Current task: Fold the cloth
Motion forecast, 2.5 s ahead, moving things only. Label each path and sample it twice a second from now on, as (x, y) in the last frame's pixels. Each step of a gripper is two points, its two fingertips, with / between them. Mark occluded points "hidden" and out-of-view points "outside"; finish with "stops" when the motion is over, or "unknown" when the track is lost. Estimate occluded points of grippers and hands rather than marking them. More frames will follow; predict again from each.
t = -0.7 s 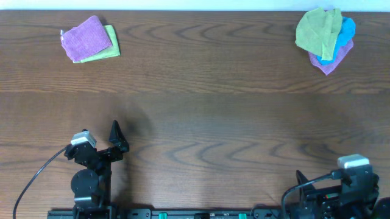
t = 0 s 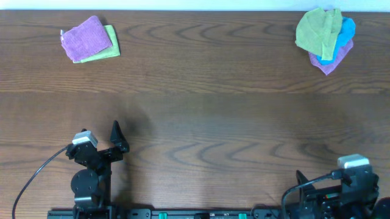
robot's right gripper: (297, 171)/(340, 163) (302, 159)/(348, 150) (275, 140)/(312, 132) (268, 141)/(301, 133) stops

